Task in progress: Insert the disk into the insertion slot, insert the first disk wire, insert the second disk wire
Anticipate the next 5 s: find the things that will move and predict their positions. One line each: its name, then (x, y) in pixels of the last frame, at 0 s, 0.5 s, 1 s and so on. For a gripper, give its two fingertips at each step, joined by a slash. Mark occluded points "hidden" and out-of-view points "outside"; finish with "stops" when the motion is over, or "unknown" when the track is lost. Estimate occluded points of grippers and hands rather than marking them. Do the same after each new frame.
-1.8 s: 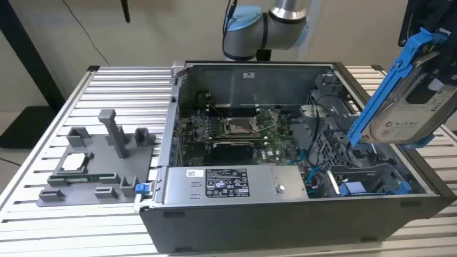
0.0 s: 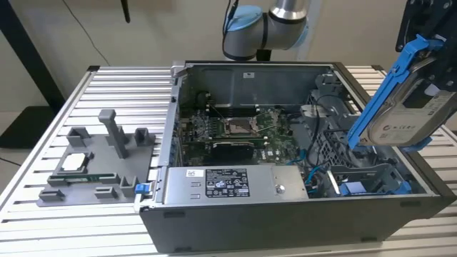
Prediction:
hard disk in blue caddy: (403, 99) (399, 103) (396, 108) (392, 113) (388, 117) (385, 123) (380, 131) (377, 136) (374, 141) (371, 146) (368, 150)
gripper: (404, 100)/(404, 100) (400, 106)/(400, 106) (396, 111)/(396, 111) (393, 116)/(393, 116) (389, 119)/(389, 119) (387, 125)/(387, 125) (384, 131)/(384, 131) (382, 136)/(382, 136) (380, 141)/(380, 141) (378, 145)/(378, 145) (375, 149)/(375, 149)

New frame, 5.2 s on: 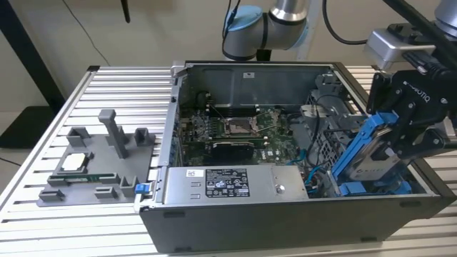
hard disk in blue caddy: (367, 152) (364, 160) (360, 168) (357, 175) (355, 180) (354, 185) (353, 189) stops
gripper: (374, 151)/(374, 151) (371, 155)/(371, 155) (368, 159)/(368, 159) (363, 150)/(375, 168) (359, 132)/(388, 178) (363, 125)/(395, 170) (362, 120)/(392, 165) (357, 116)/(385, 159) (352, 112)/(377, 155) stops

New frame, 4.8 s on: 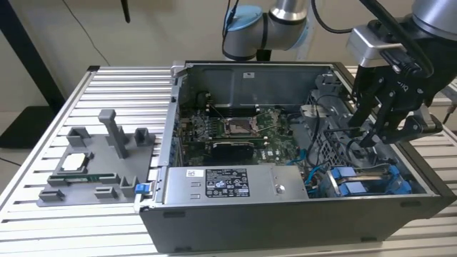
gripper: (351, 110)/(378, 153) (350, 107)/(375, 150) (349, 108)/(374, 151) (346, 106)/(371, 149) (349, 105)/(374, 148) (349, 105)/(374, 148) (348, 105)/(373, 148) (351, 115)/(366, 141) (356, 130)/(356, 130) (357, 132)/(357, 132) (363, 135)/(363, 135)

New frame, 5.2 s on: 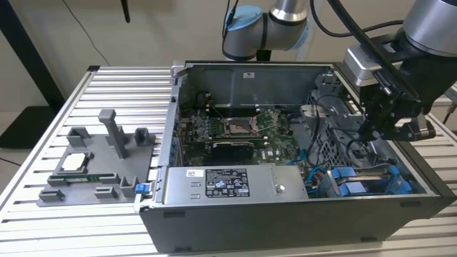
black disk cable: (348, 131) (349, 132) (350, 132) (351, 132) (352, 133) (354, 133) (357, 134) (359, 137) (361, 138) stops
gripper: (366, 135)/(366, 135) (371, 137)/(371, 137) (375, 139)/(375, 139) (376, 140)/(376, 140) (373, 140)/(373, 140) (375, 142)/(375, 142) (379, 147)/(379, 147) (382, 153)/(382, 153) (384, 159)/(384, 159) (383, 160)/(383, 160) (381, 162)/(381, 162)

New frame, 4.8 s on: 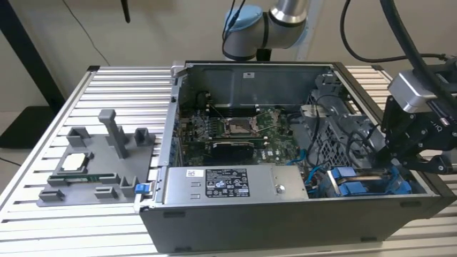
gripper: (382, 162)/(382, 162) (381, 163)/(381, 163) (381, 164)/(381, 164) (380, 164)/(380, 164) (380, 165)/(380, 165) (380, 166)/(380, 166) (378, 167)/(378, 167) (375, 137)/(399, 184) (380, 129)/(406, 176) (384, 122)/(411, 169) (386, 117)/(414, 163)

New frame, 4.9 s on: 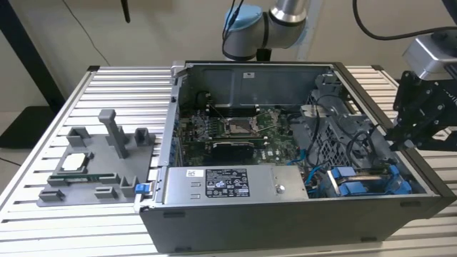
gripper: (386, 117)/(414, 164) (389, 115)/(417, 161) (393, 111)/(420, 156) (391, 107)/(418, 150) (390, 104)/(416, 146) (390, 103)/(416, 145) (389, 104)/(414, 145) (388, 106)/(413, 147) (393, 130)/(393, 130) stops

